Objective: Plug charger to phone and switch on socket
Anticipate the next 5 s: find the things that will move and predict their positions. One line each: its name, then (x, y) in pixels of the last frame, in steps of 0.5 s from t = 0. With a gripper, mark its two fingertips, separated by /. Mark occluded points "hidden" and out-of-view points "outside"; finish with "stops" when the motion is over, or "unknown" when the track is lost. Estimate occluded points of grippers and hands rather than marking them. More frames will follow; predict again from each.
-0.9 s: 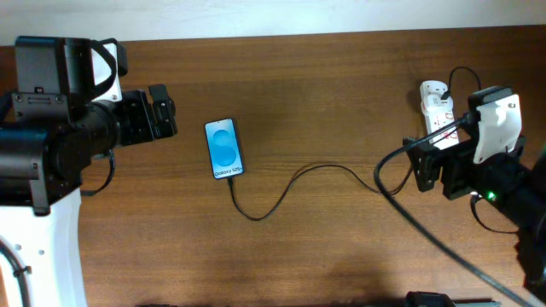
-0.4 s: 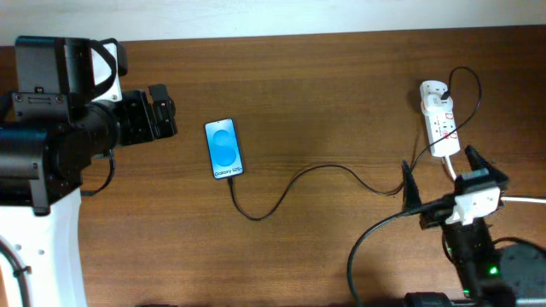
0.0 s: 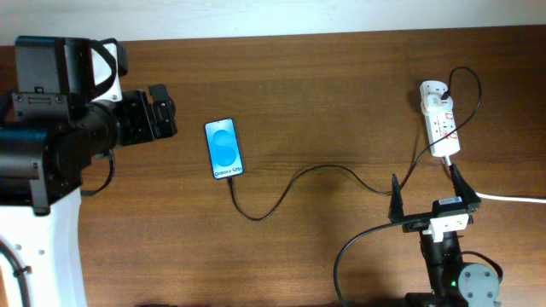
robot's left gripper: (116, 119)/(172, 107) (116, 119)/(172, 107) (116, 119)/(172, 107) (116, 119)/(171, 107) (125, 116)/(180, 123) (144, 168)/(193, 178) (153, 190)/(198, 200) stops
robot's right gripper: (396, 174)/(450, 166) (371, 191)/(416, 178) (382, 187)/(428, 180) stops

